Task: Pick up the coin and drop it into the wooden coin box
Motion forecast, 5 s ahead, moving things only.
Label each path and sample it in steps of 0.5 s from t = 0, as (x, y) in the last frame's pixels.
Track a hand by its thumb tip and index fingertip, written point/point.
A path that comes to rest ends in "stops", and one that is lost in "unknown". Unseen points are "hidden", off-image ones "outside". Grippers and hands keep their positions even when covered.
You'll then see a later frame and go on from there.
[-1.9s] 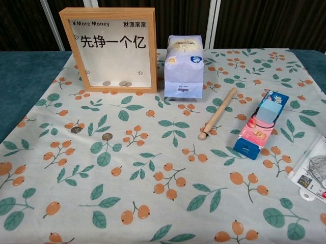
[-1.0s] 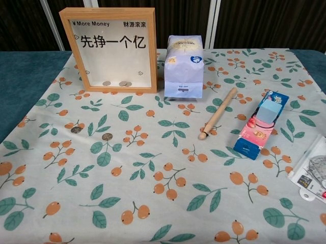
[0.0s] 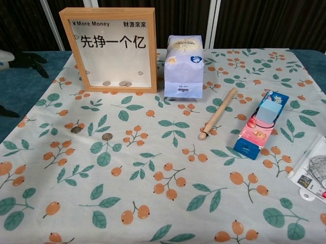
silver coin: (76, 130) (76, 130) (76, 130) (76, 130) (76, 130) (76, 130) (74, 131) (74, 131) (73, 132) (69, 132) (66, 119)
five-fingered robot hand: (18, 116)/(47, 77) (35, 134)/(59, 109) (46, 137)/(67, 118) (54, 138)/(73, 125) (58, 139)/(76, 127) (61, 139)/(78, 127) (62, 140)/(77, 130) (65, 138)/(77, 131) (66, 136)/(76, 132) (65, 135)/(71, 132) (65, 121)/(68, 119)

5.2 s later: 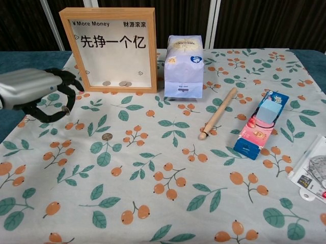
silver coin: (66, 110) (53, 54) hidden hidden hidden hidden hidden (114, 1) (114, 3) (113, 4) (116, 31)
five-fingered robot hand: (65, 113)/(68, 110) (54, 57)/(58, 54) outside outside outside (112, 1)/(115, 0) (112, 3)/(116, 0) (112, 5)/(116, 1) (111, 6)/(115, 2) stops

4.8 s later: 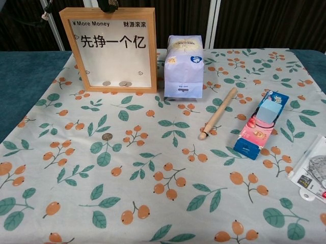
silver coin: (113, 5) (119, 71) (120, 84) stops
five-fingered robot hand: (110, 8)/(115, 4) (111, 9)/(117, 3) outside outside (44, 94)/(59, 76) (80, 133)/(95, 118) (91, 138)/(105, 124) (93, 144)/(107, 131) (95, 146)/(109, 134) (96, 146)/(110, 135) (97, 147)/(106, 139)

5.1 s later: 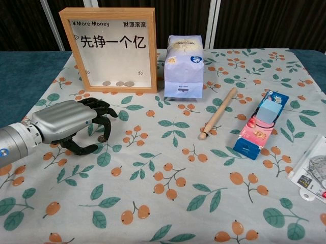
silver coin: (102, 139) (102, 138) (101, 137) (93, 142) (94, 133) (96, 54) hidden hidden hidden hidden (106, 1)
five-fingered robot hand: (97, 147)/(105, 139) (96, 145)/(105, 138) (95, 144)/(105, 137) (94, 146)/(96, 141) (96, 137)/(97, 133) (98, 57)/(99, 53) outside outside outside outside (106, 7)/(108, 1)

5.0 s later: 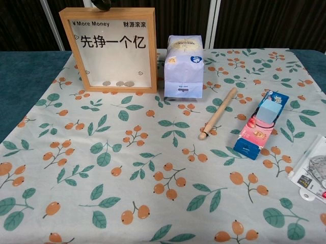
silver coin: (106, 1) (110, 1) (112, 2) (113, 2) (114, 0) (115, 2) (115, 3) (115, 5) stops
five-fingered robot hand: (106, 7)/(108, 1) (110, 8)/(112, 2) (111, 3)/(115, 2) (112, 1)/(115, 1) (112, 0)/(116, 0) (113, 1)/(117, 1) (112, 2)/(117, 2) (112, 3)/(117, 3) stops

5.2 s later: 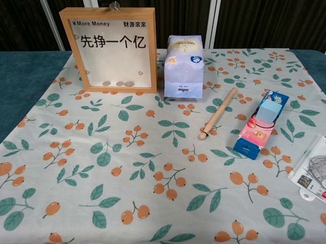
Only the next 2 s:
silver coin: (115, 6) (118, 77) (114, 83) stops

